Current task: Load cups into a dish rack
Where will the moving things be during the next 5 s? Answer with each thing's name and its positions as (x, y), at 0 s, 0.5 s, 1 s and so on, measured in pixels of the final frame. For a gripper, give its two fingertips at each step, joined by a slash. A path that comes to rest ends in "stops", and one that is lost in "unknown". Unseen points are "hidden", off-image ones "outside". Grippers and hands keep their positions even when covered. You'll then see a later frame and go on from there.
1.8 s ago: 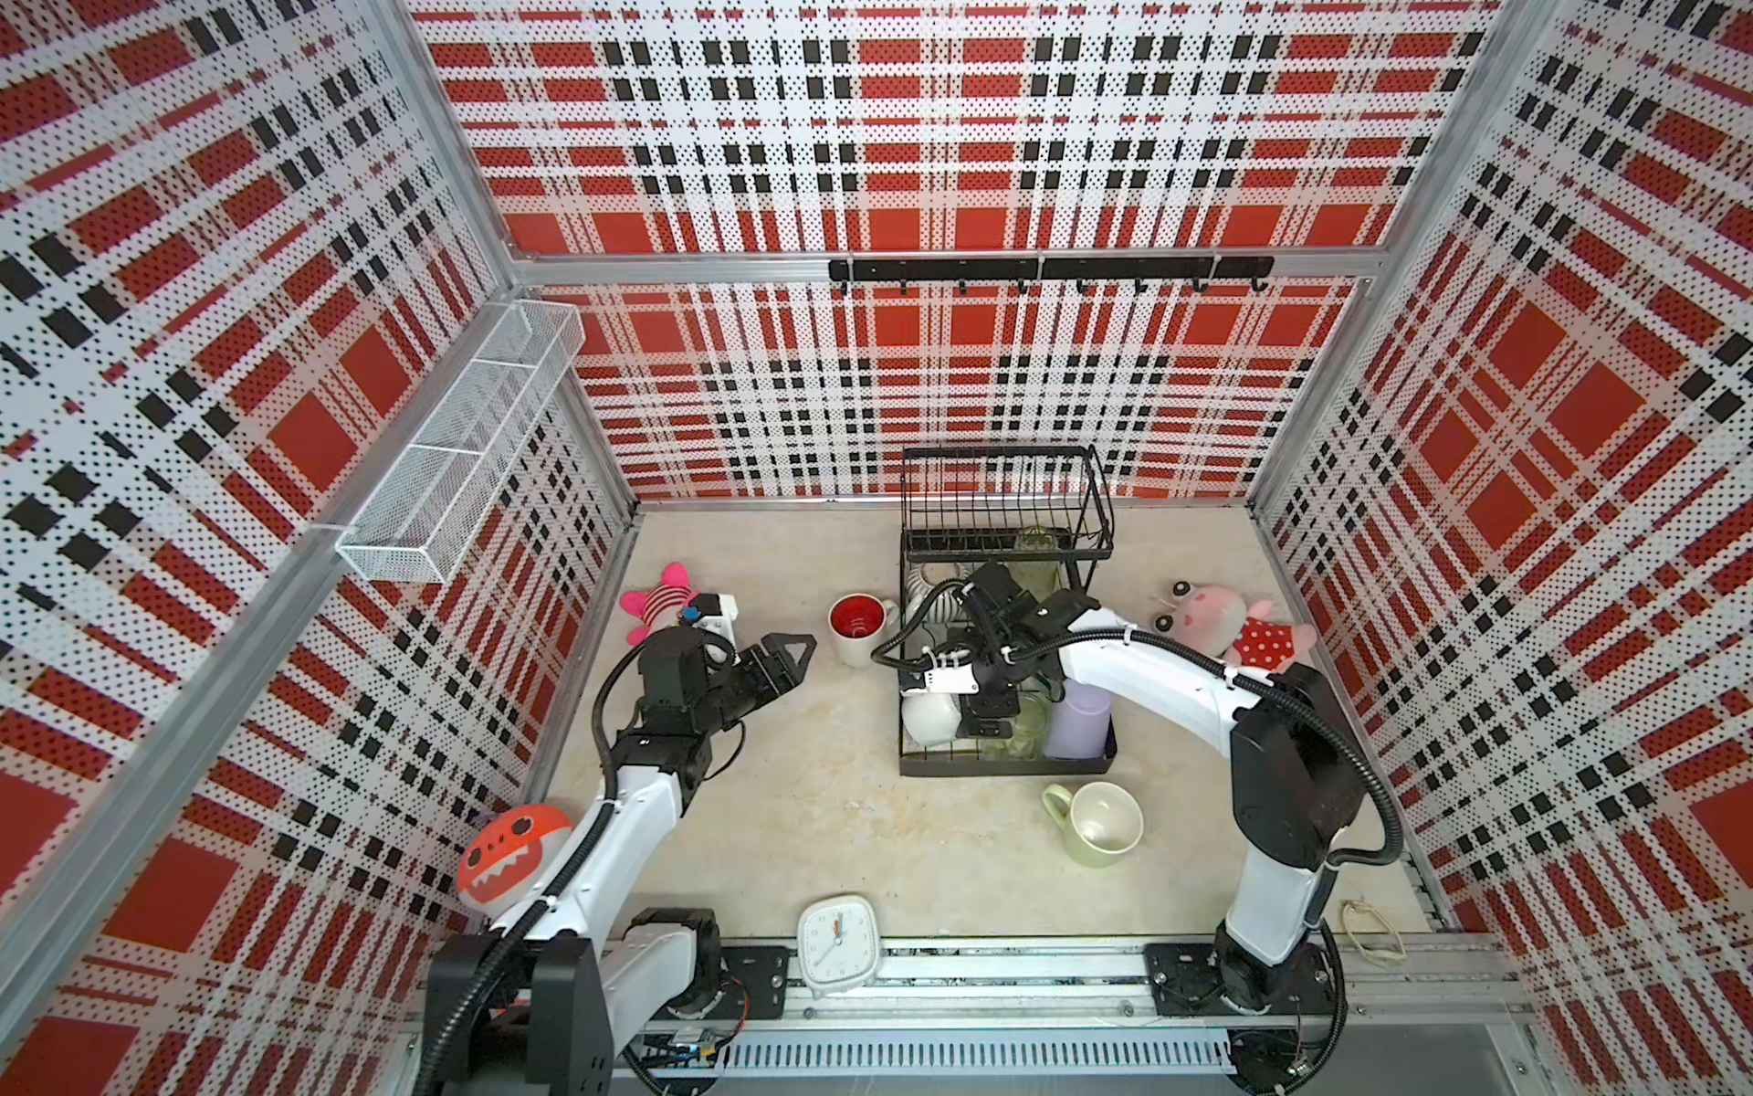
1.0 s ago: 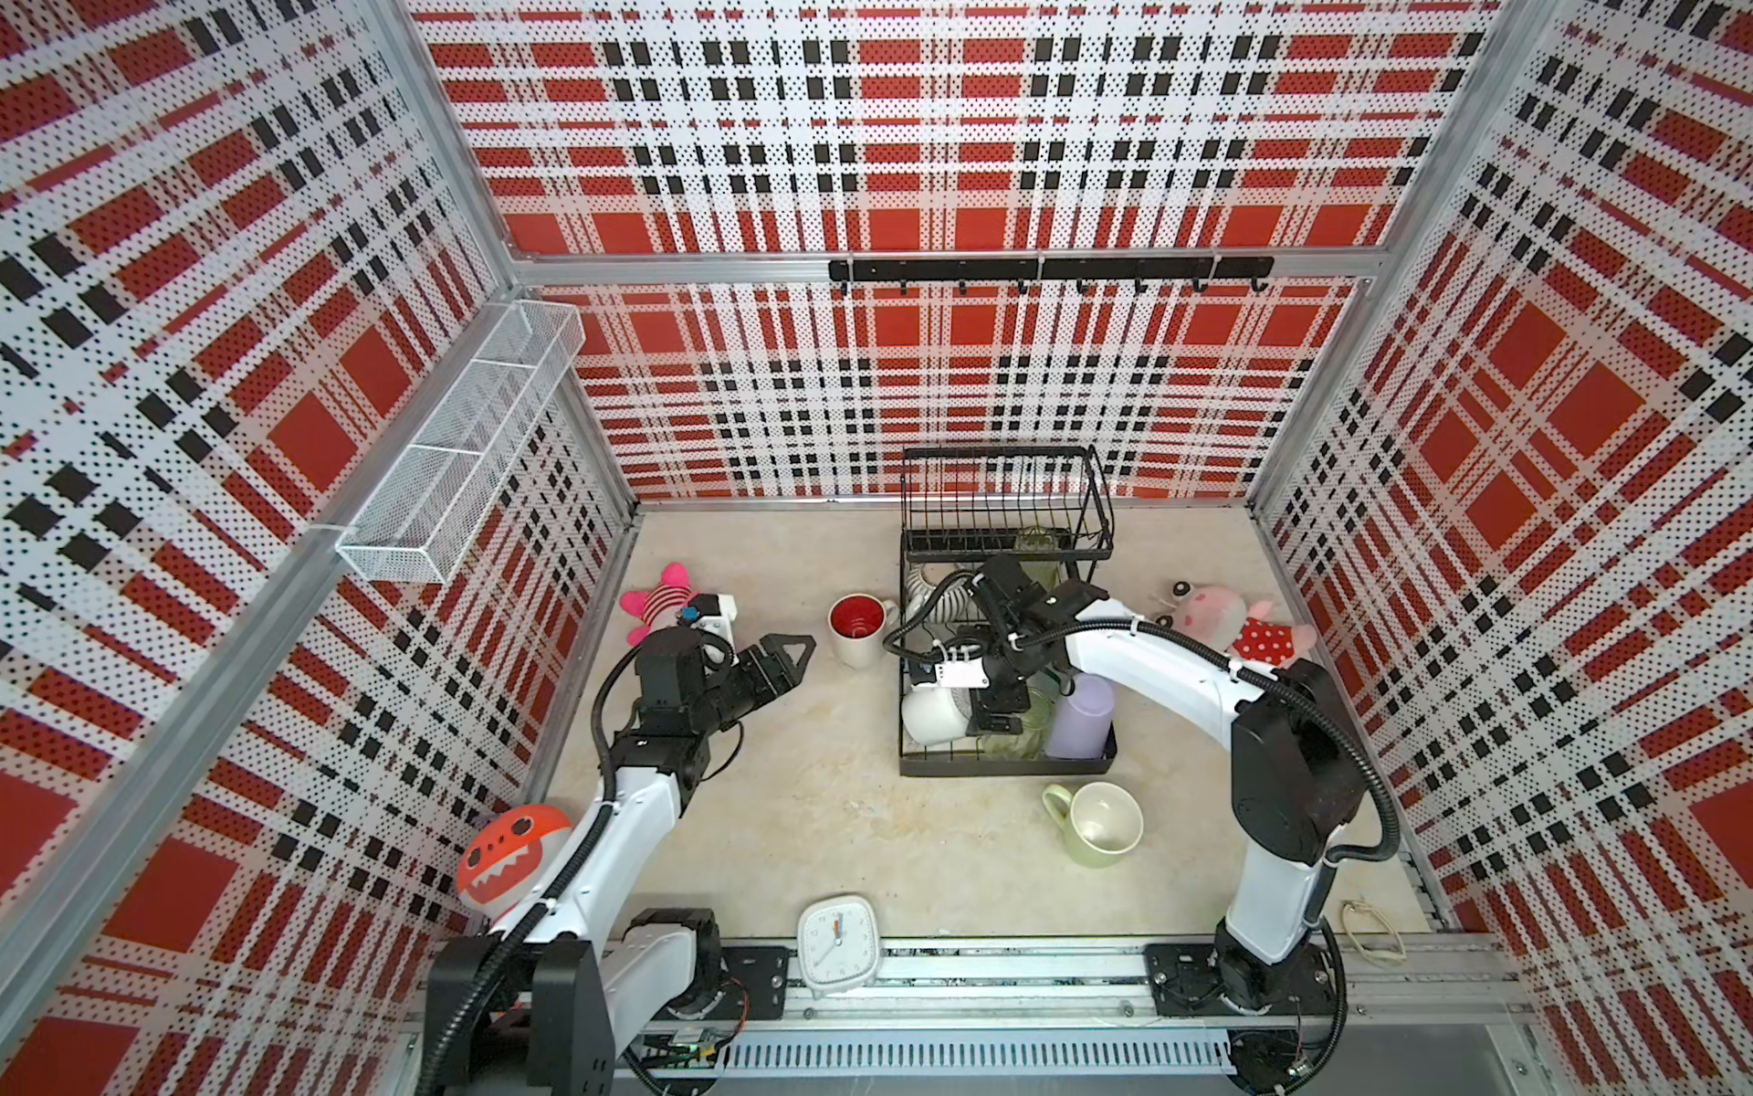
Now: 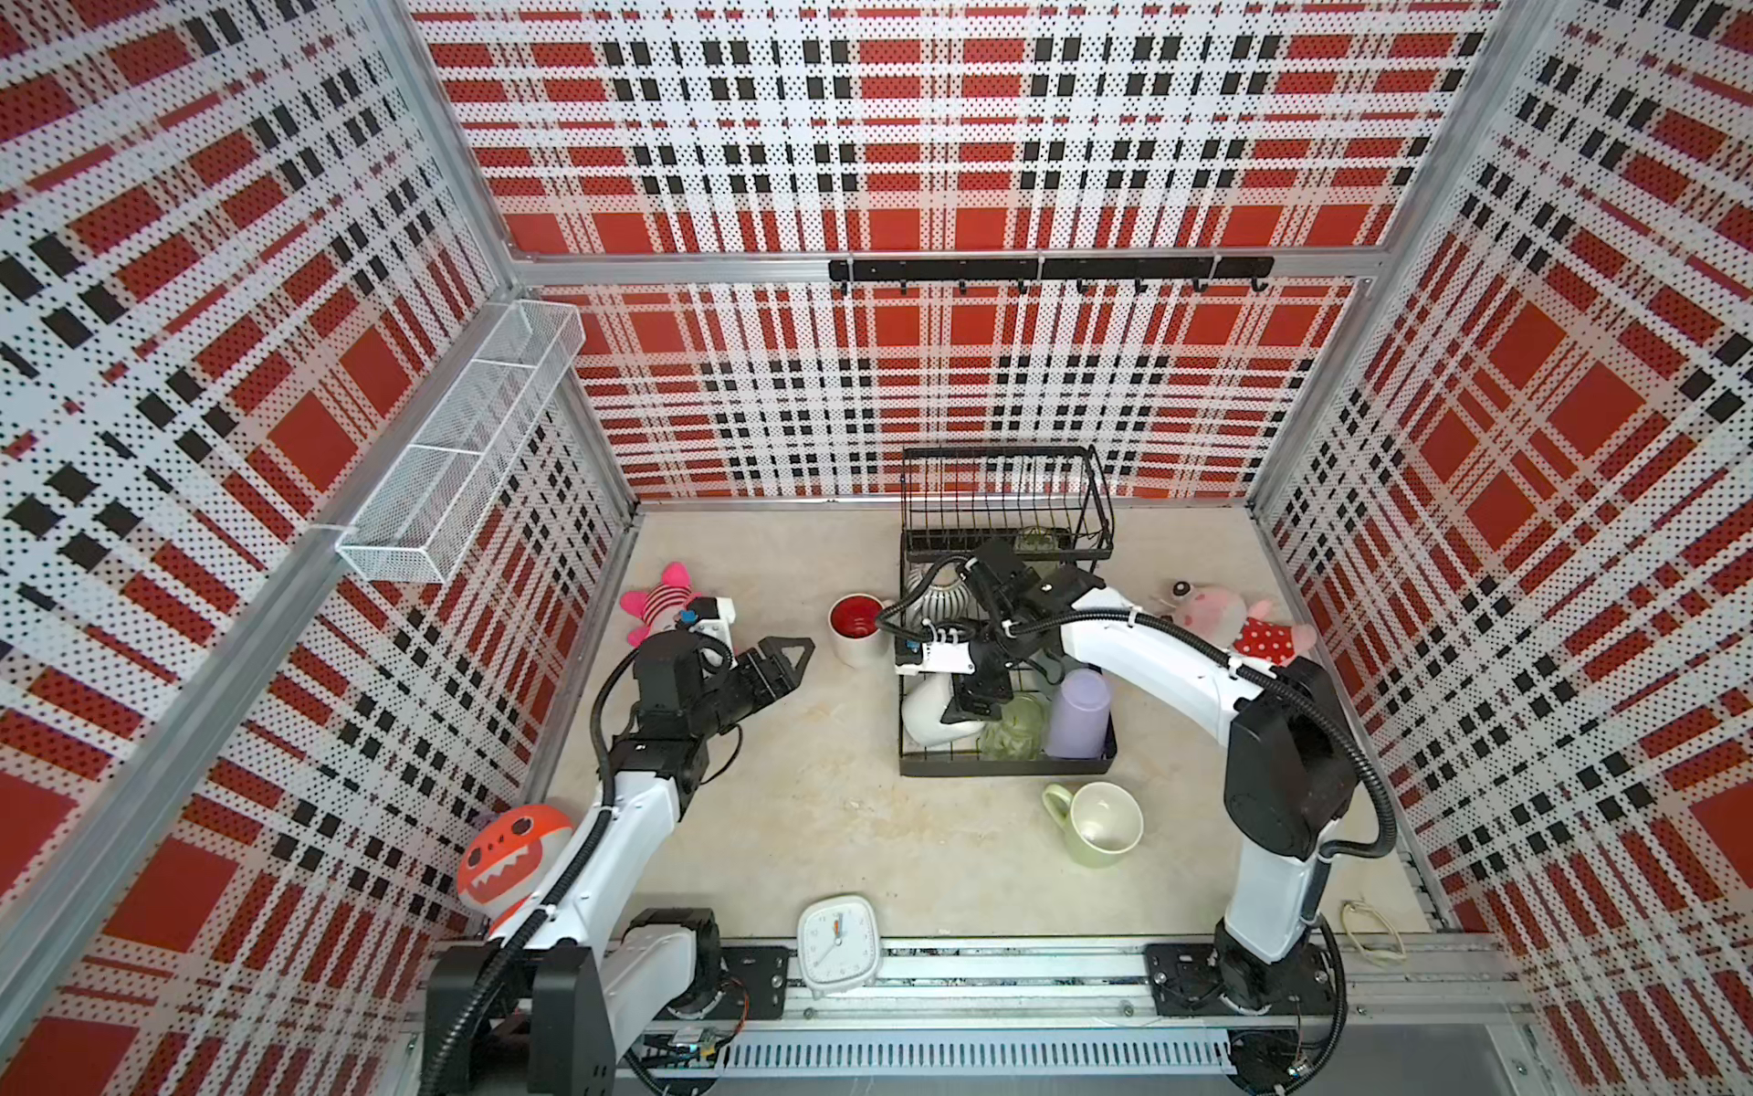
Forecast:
white mug with red interior: (860, 627) (860, 627) (860, 627) (860, 627) (860, 627) (844, 623) (889, 629) (953, 684) (975, 701) (981, 680) (995, 653)
robot's left gripper: (781, 662)/(810, 644) (785, 668)/(814, 649) (803, 659)/(834, 639) (813, 618)/(849, 600) (824, 635)/(846, 627) (820, 645)/(825, 642) (869, 603)/(875, 604) (920, 656)/(927, 662) (952, 671)/(957, 678) (947, 646)/(956, 656) (901, 619)/(965, 679)
robot's right gripper: (943, 721)/(936, 663) (912, 681)/(929, 630) (976, 653)/(1023, 630) (1032, 686)/(1083, 667) (1045, 690)/(1097, 670) (1044, 706)/(1096, 682) (1026, 665)/(1048, 650) (1012, 642)/(1040, 654) (966, 697)/(981, 716) (955, 667)/(966, 690) (967, 624)/(986, 639)

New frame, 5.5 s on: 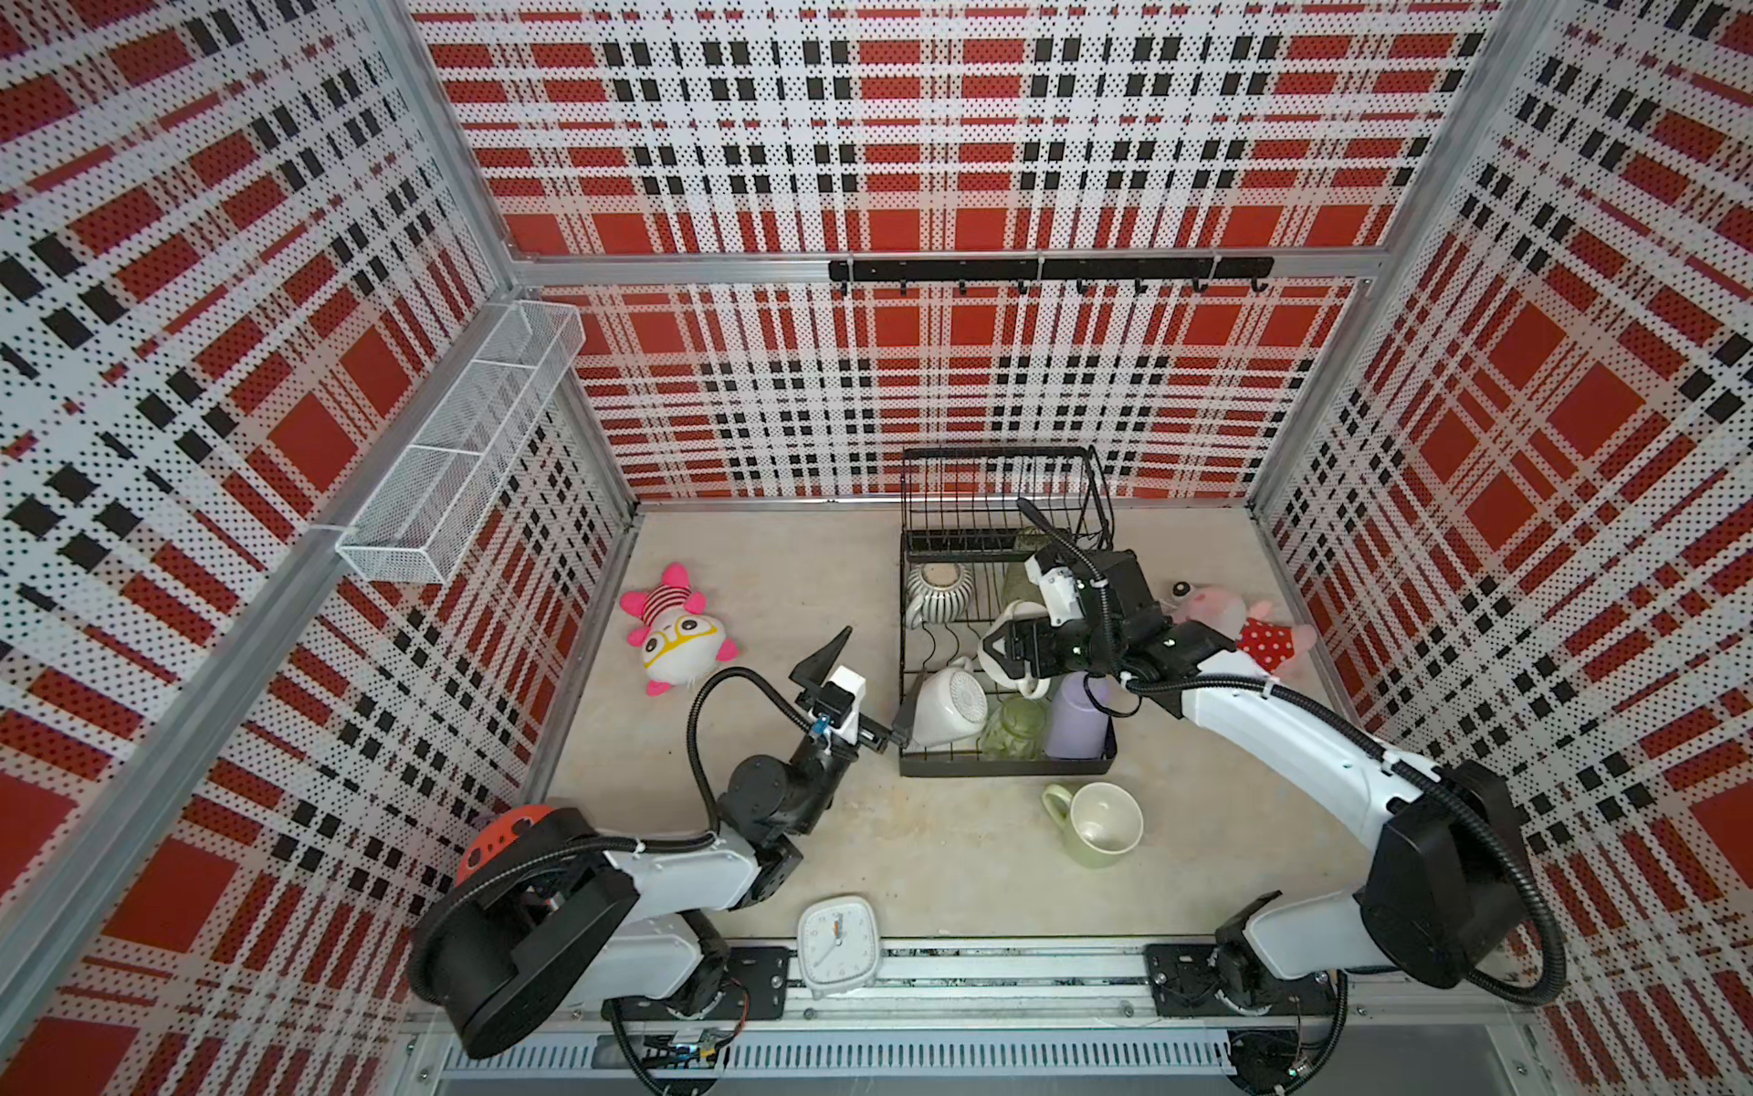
robot's left gripper: (851, 629)/(922, 669) (836, 633)/(909, 665) (835, 638)/(907, 667) (829, 638)/(901, 664) (831, 643)/(902, 669) (833, 644)/(903, 672) (832, 646)/(902, 673) (833, 646)/(903, 673) (831, 646)/(901, 672) (820, 641)/(890, 666) (817, 627)/(881, 643)
robot's right gripper: (985, 644)/(1035, 635) (977, 635)/(1026, 605) (979, 647)/(1021, 609) (983, 658)/(1023, 618) (980, 663)/(1017, 622) (984, 665)/(1020, 623) (985, 666)/(1021, 624) (978, 669)/(1018, 624) (975, 658)/(1019, 614) (993, 608)/(1055, 566) (1056, 640)/(1120, 632)

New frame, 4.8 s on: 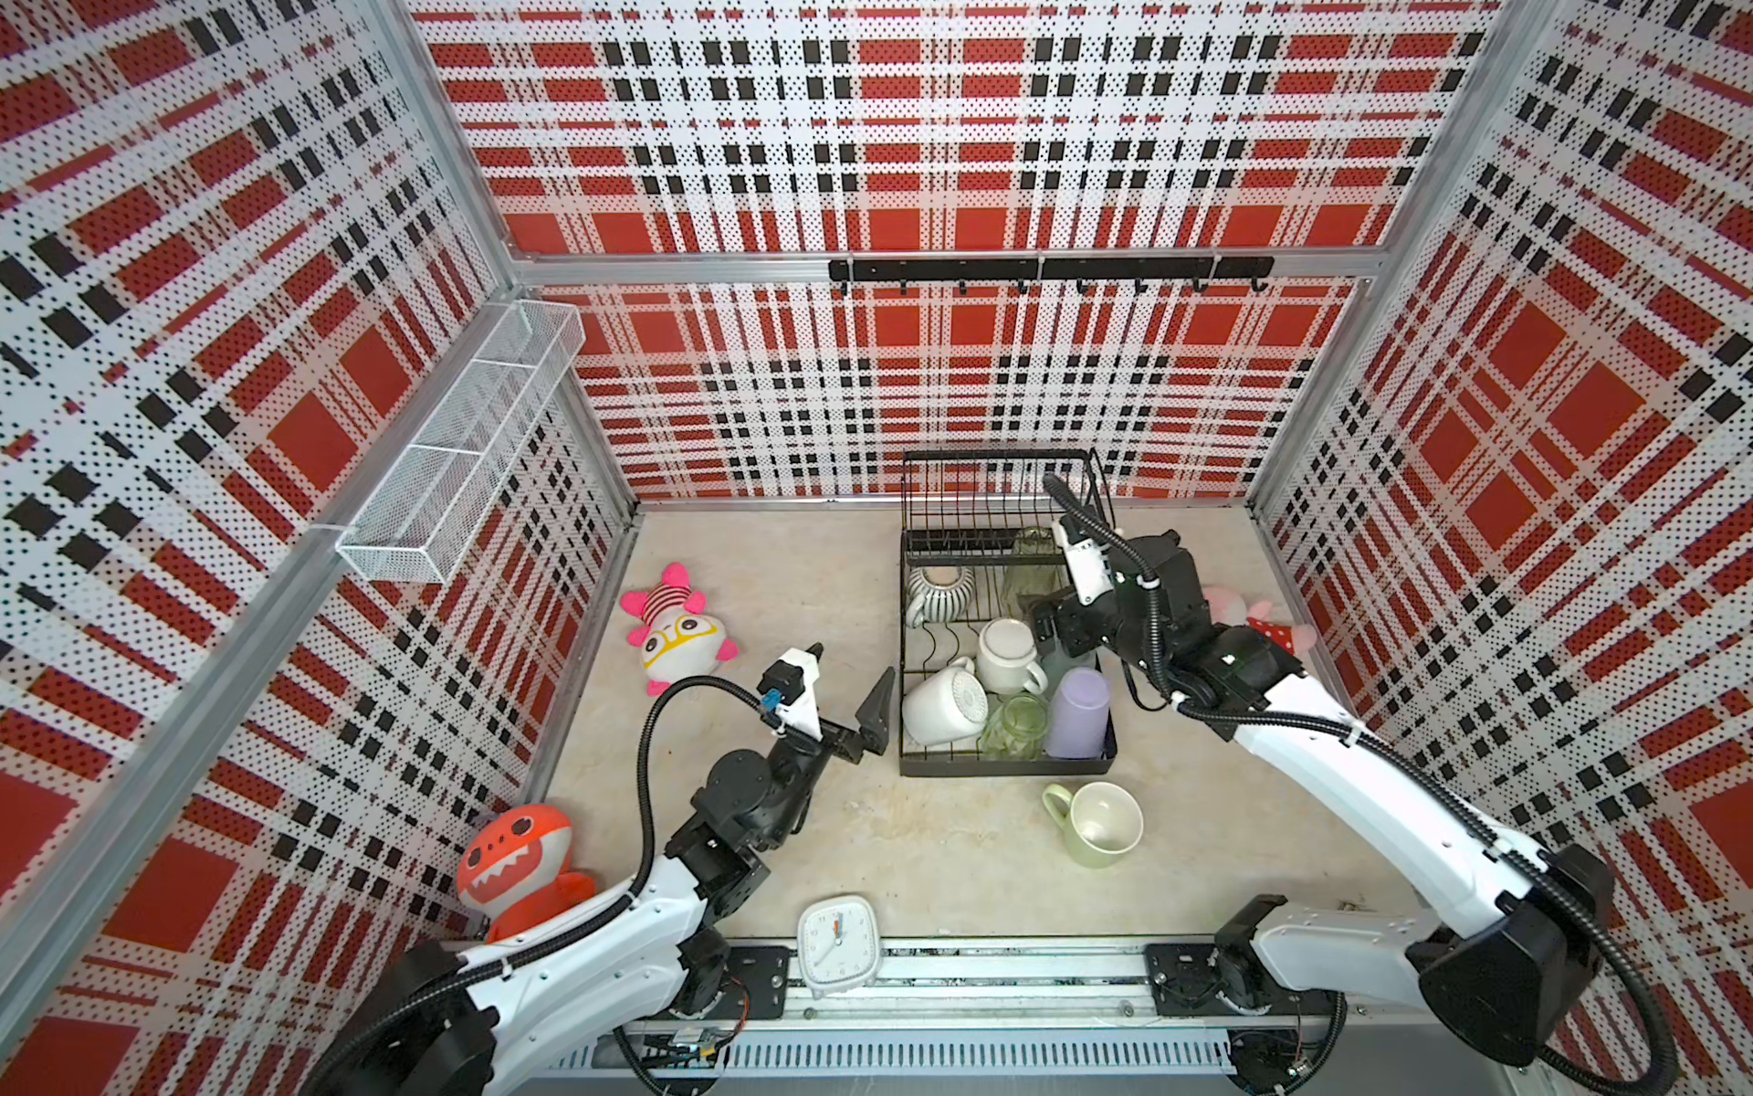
light green mug: (1098, 822) (1098, 822) (1098, 822) (1084, 822) (1034, 788) (968, 733) (931, 684) (916, 659) (900, 650) (883, 637) (875, 626)
robot's left gripper: (821, 645)/(891, 670) (830, 641)/(886, 651) (861, 676)/(918, 688) (837, 667)/(900, 672) (835, 672)/(892, 669) (818, 615)/(858, 589) (855, 642)/(886, 608) (885, 635)/(901, 607) (904, 638)/(921, 615) (890, 635)/(902, 612) (852, 608)/(876, 588)
robot's right gripper: (1023, 598)/(1093, 568) (1079, 737)/(1138, 741) (1107, 816)/(1153, 826) (1106, 832)/(1116, 834) (1071, 818)/(1079, 818) (987, 698)/(994, 692) (957, 664)/(964, 657) (936, 642)/(944, 635) (919, 625)/(927, 618) (910, 628)/(929, 611) (921, 661)/(977, 607)

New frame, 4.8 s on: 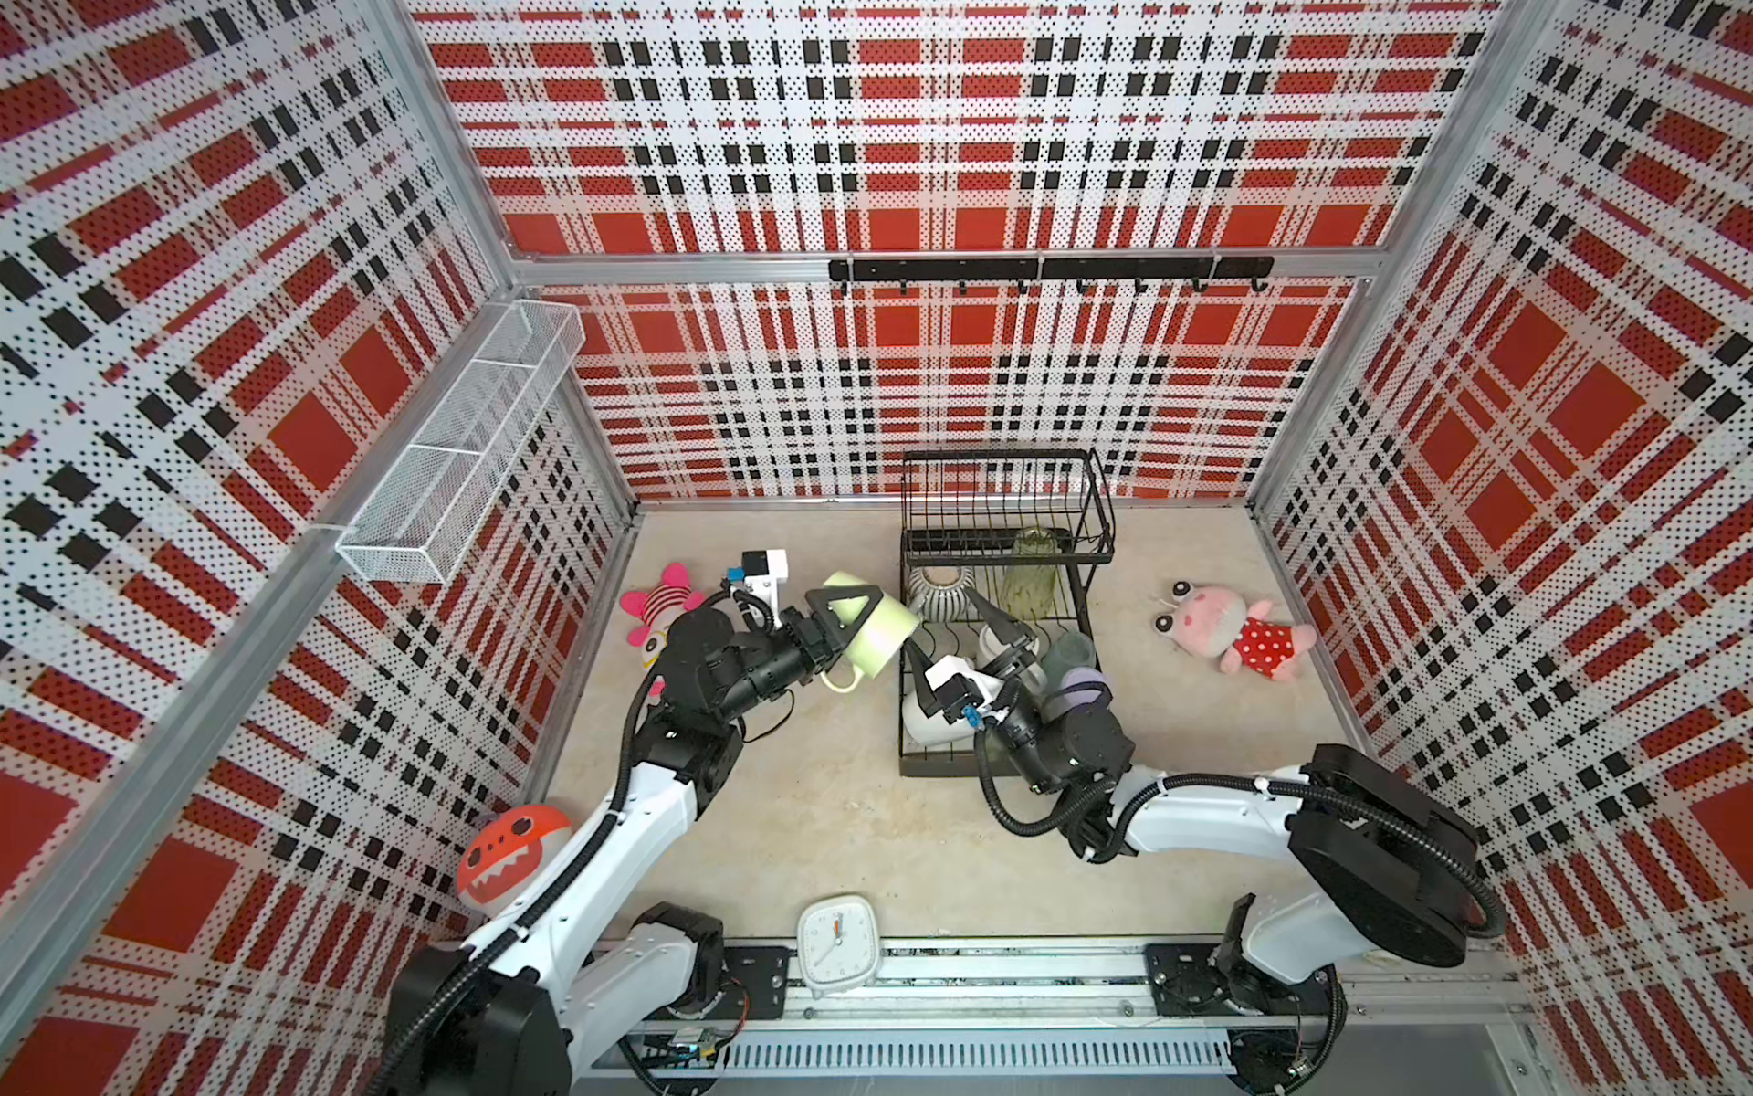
light green mug: (868, 630) (887, 616) (915, 616) (934, 614) (945, 614) stops
robot's left gripper: (863, 616)/(877, 592) (868, 602)/(917, 600) (893, 609)/(948, 626) (906, 597)/(959, 615) (921, 598)/(972, 617) (929, 593)/(977, 614) (926, 591)/(975, 613) (925, 591)/(974, 612) (923, 590)/(976, 613) (917, 592)/(968, 613) (893, 576)/(951, 597)
robot's right gripper: (904, 642)/(963, 592) (965, 657)/(1032, 598) (1052, 667)/(1114, 618) (1106, 692)/(1177, 652) (1101, 706)/(1169, 661) (1076, 713)/(1142, 666) (1084, 712)/(1150, 668) (1093, 718)/(1157, 676) (1089, 722)/(1154, 682) (1088, 727)/(1152, 686) (1099, 689)/(1174, 665)

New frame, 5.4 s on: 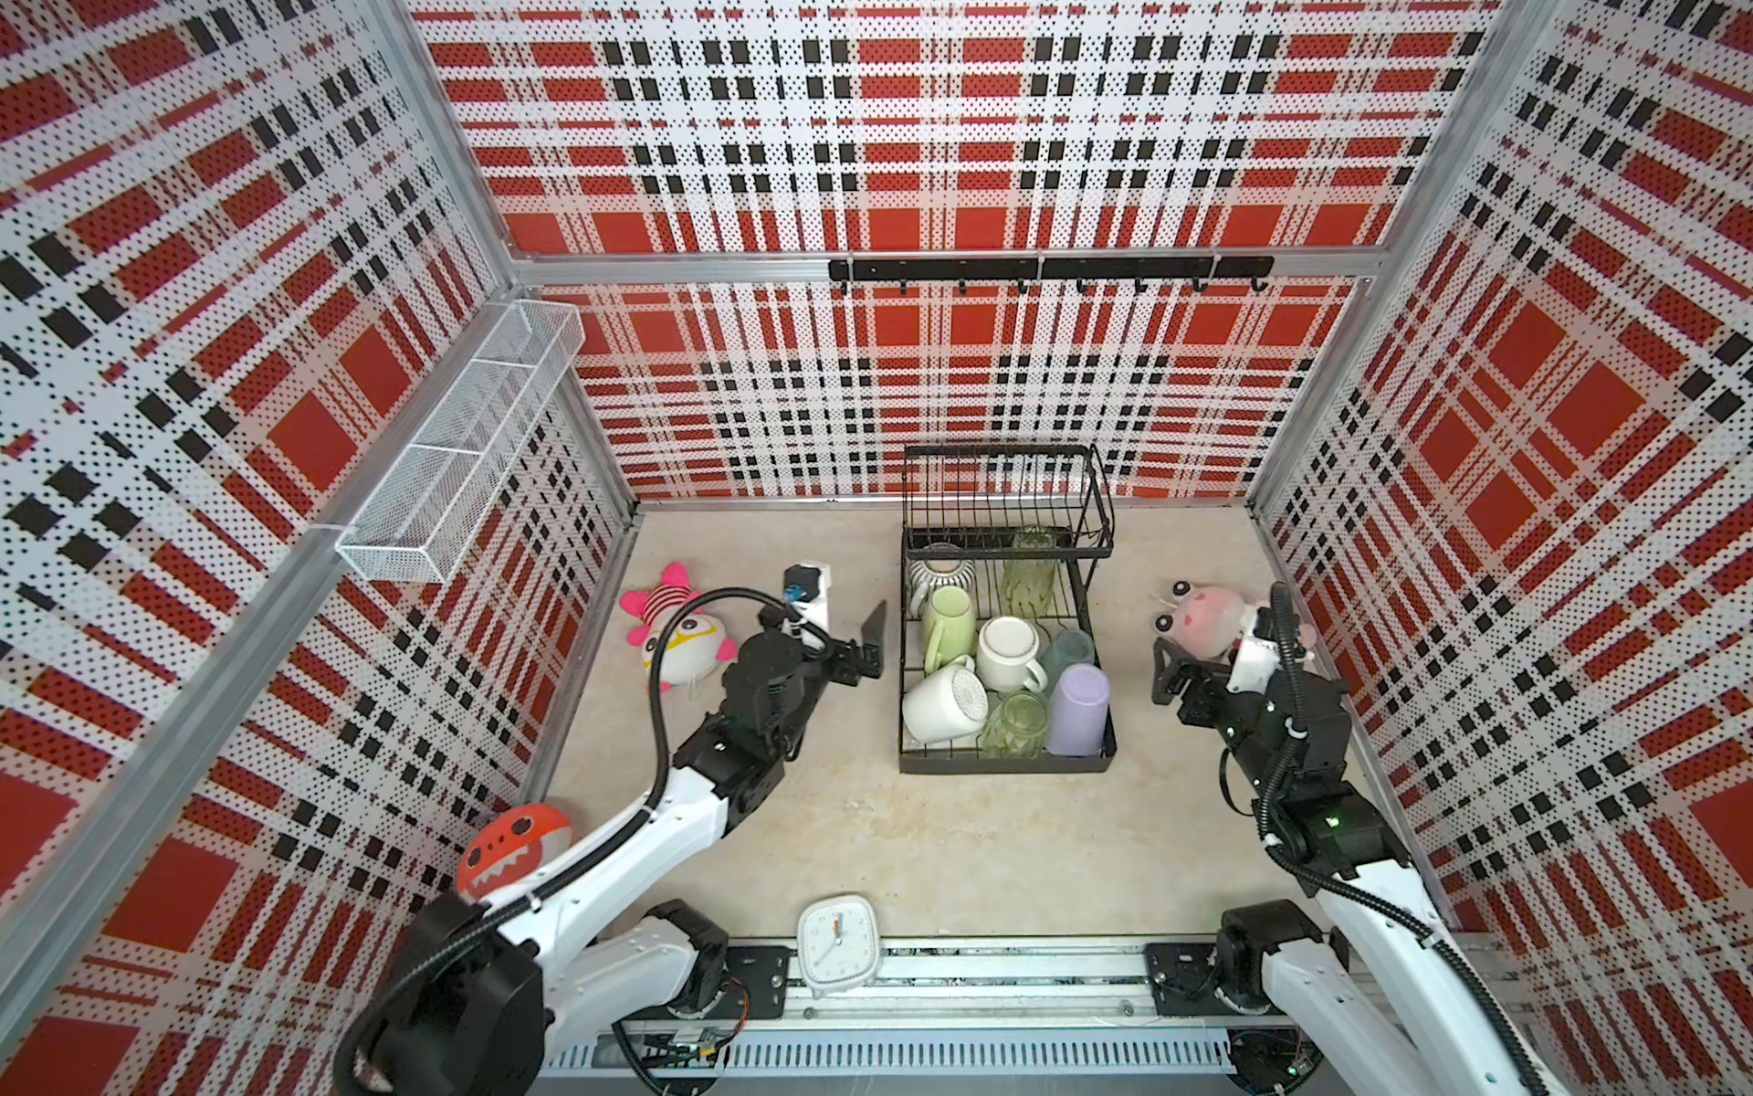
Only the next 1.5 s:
robot's left gripper: (811, 592)/(883, 605) (689, 637)/(762, 628) stops

